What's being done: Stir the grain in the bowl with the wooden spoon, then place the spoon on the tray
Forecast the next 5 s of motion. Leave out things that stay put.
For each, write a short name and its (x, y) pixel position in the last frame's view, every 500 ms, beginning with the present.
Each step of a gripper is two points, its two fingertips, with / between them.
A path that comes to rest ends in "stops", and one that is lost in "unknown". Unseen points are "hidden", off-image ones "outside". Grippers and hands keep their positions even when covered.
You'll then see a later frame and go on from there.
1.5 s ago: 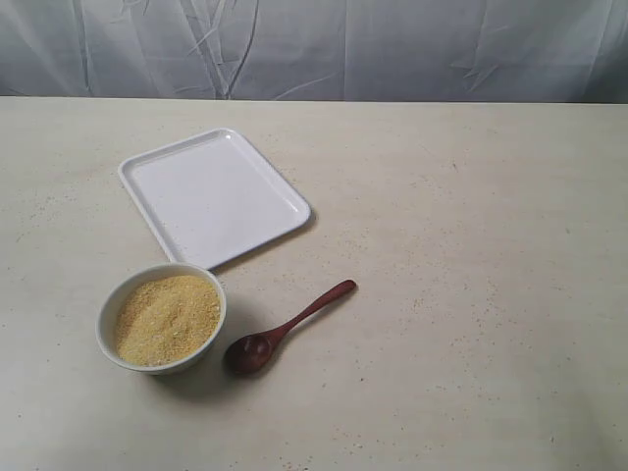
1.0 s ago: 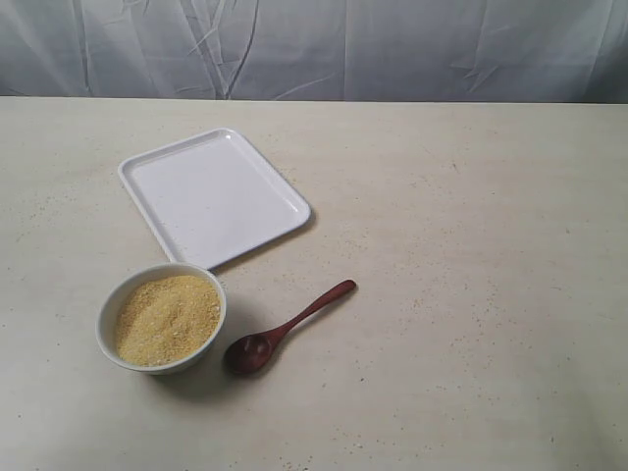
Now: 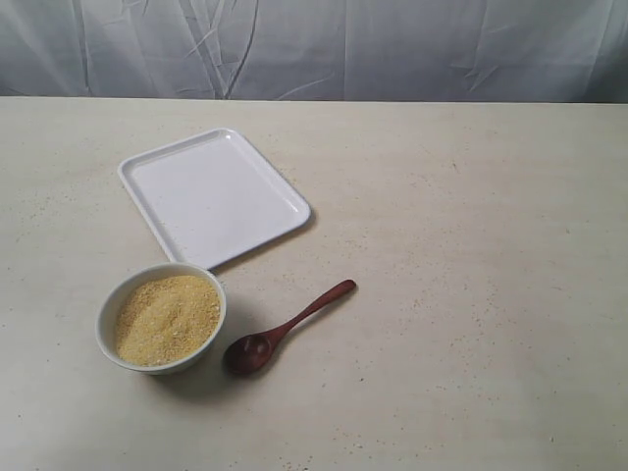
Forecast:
dark wooden spoon: (283, 332) (283, 332) (283, 332) (283, 332) (283, 332) (280, 330) (275, 327) (279, 286) (194, 272) (179, 280) (179, 282)
robot's right gripper: outside outside outside (474, 268)/(474, 268) (321, 266)/(321, 266) (318, 307)/(308, 269) (331, 318)/(325, 300) (337, 286)/(335, 272) (267, 267)/(265, 251) (244, 270)/(240, 255) (239, 260)/(231, 237)

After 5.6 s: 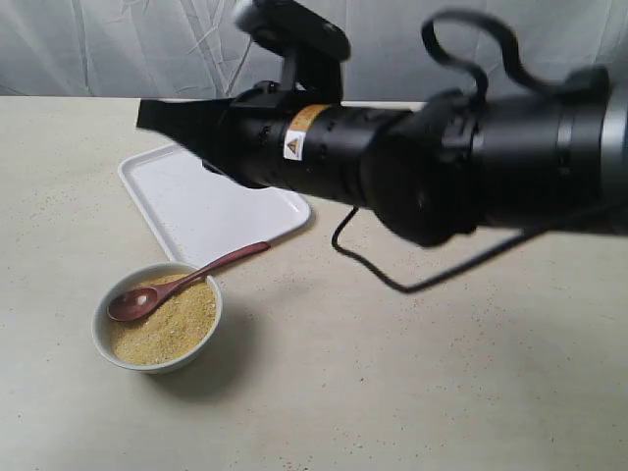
dark wooden spoon: (180, 285) (180, 285) (180, 285) (173, 247) (166, 209) (161, 186) (159, 225) (157, 263) (132, 235) (154, 257) (160, 279)
robot's right gripper: (190, 136)/(190, 136) (286, 196)/(286, 196) (245, 243)/(265, 276) (227, 231)/(239, 252) (213, 193)/(218, 198) (150, 138)/(160, 135) (153, 213)/(162, 210) (133, 217)/(142, 214) (114, 175)/(124, 173) (136, 206)/(146, 203) (140, 228)/(149, 226)

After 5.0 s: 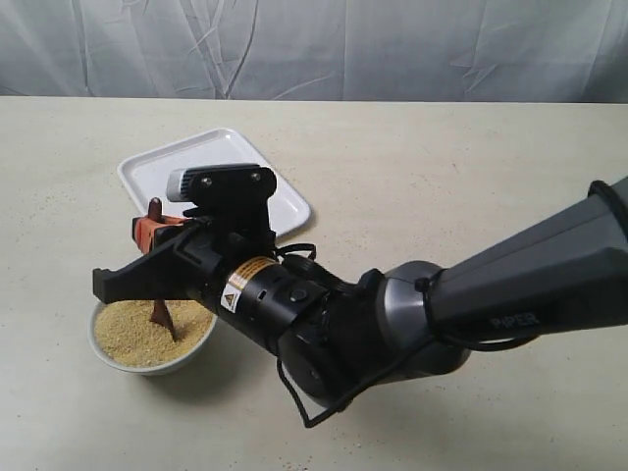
dark wooden spoon: (160, 279) (145, 234) (141, 258) (180, 235) (164, 238) (163, 252) (162, 246) (142, 236) (154, 259) (176, 209) (246, 151)
robot's right gripper: (140, 228)/(149, 226) (130, 174)/(140, 172) (120, 225)/(129, 223) (153, 163)/(163, 160) (139, 204)/(149, 201) (130, 176)/(140, 172) (117, 205)/(127, 200) (95, 165)/(105, 161) (127, 210)/(137, 206) (143, 127)/(154, 125) (239, 66)/(247, 69)

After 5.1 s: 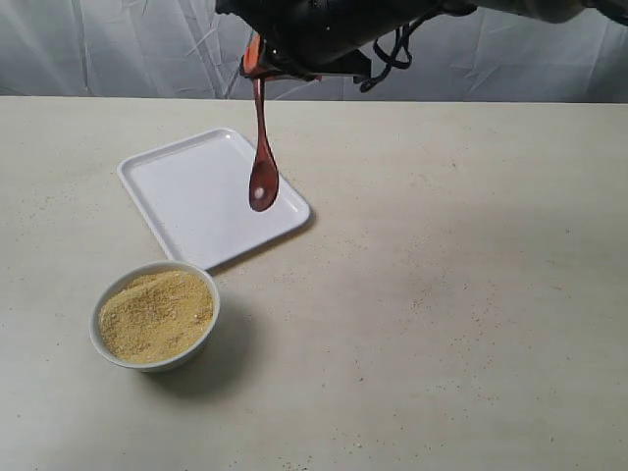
dark wooden spoon: (262, 139) (216, 143) (212, 190) (218, 201) stops
robot's right gripper: (242, 72)/(250, 74) (204, 84)/(210, 88) (212, 136)/(218, 141) (212, 146)/(252, 162) (231, 157)/(273, 169) (245, 172)/(245, 172) (243, 136)/(243, 136) (324, 152)/(324, 152) (481, 134)/(482, 134) outside outside

